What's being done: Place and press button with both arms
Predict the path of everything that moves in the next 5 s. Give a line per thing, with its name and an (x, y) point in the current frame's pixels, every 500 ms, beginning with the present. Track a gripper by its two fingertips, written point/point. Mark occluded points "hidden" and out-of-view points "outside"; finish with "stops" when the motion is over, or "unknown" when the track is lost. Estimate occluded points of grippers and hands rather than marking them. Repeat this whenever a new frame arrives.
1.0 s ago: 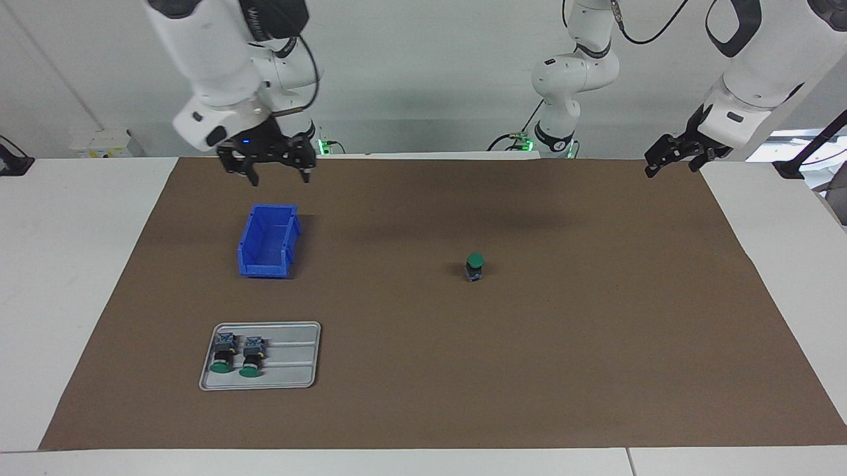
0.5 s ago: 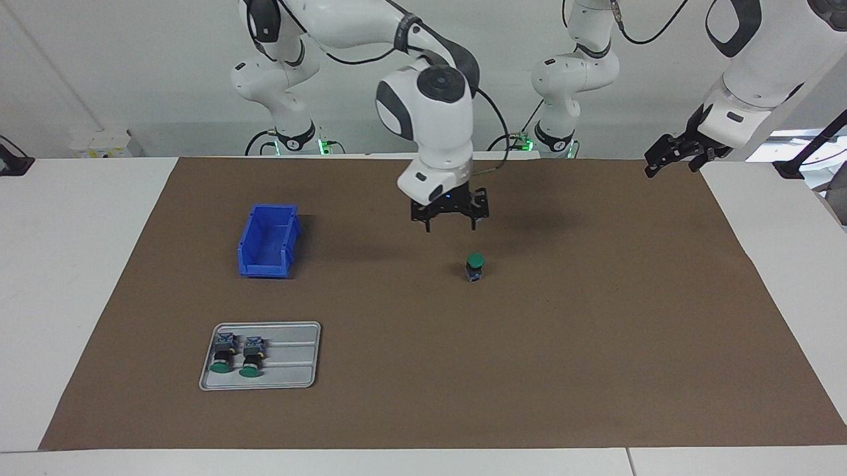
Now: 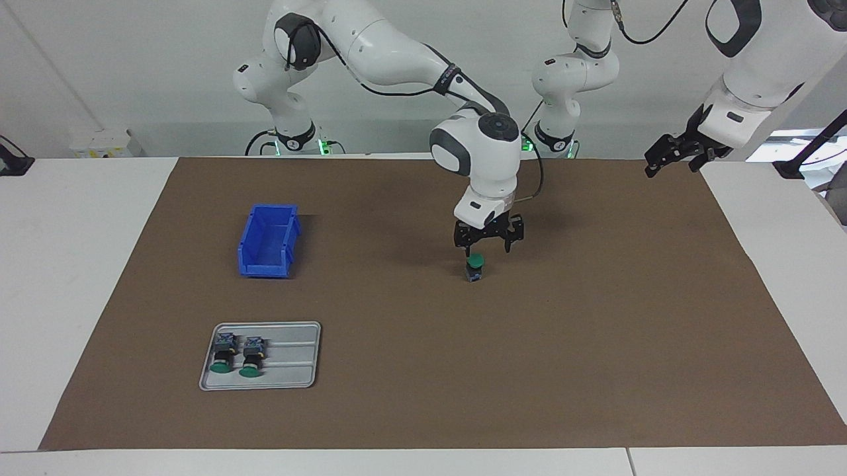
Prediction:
green push button: (474, 267) (474, 267) (472, 267) (453, 263) (314, 251) (257, 234) (262, 241) (266, 247) (262, 245) (252, 238) (248, 235)
robot's right gripper: (468, 254)/(504, 250) (461, 265)/(495, 259) (465, 269)/(483, 265) (448, 264)/(461, 262) (289, 248)/(304, 244) (251, 231)/(265, 229) (260, 244)/(273, 242) (262, 247)/(276, 245) (256, 243)/(276, 240) (249, 239)/(279, 235) (240, 228)/(276, 222)

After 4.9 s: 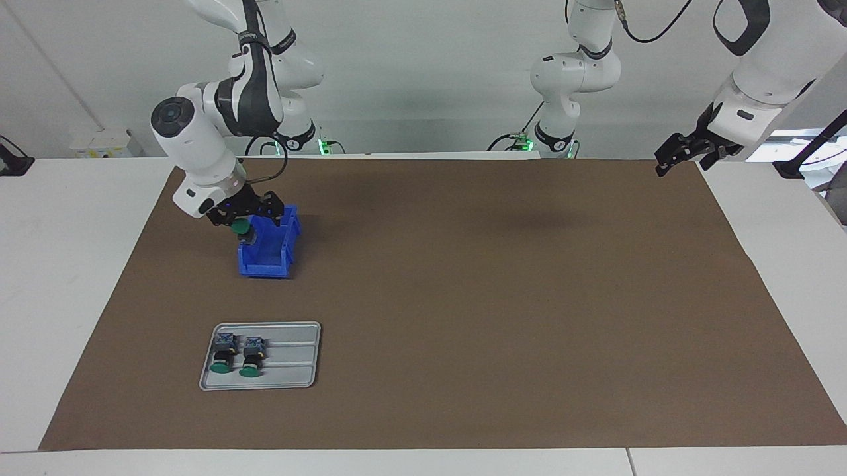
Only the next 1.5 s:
green push button: (244, 231) (271, 254) stops
robot's right gripper: (240, 229)/(277, 223) (249, 225)/(270, 221) (229, 212)/(268, 206) (163, 169)/(210, 165)

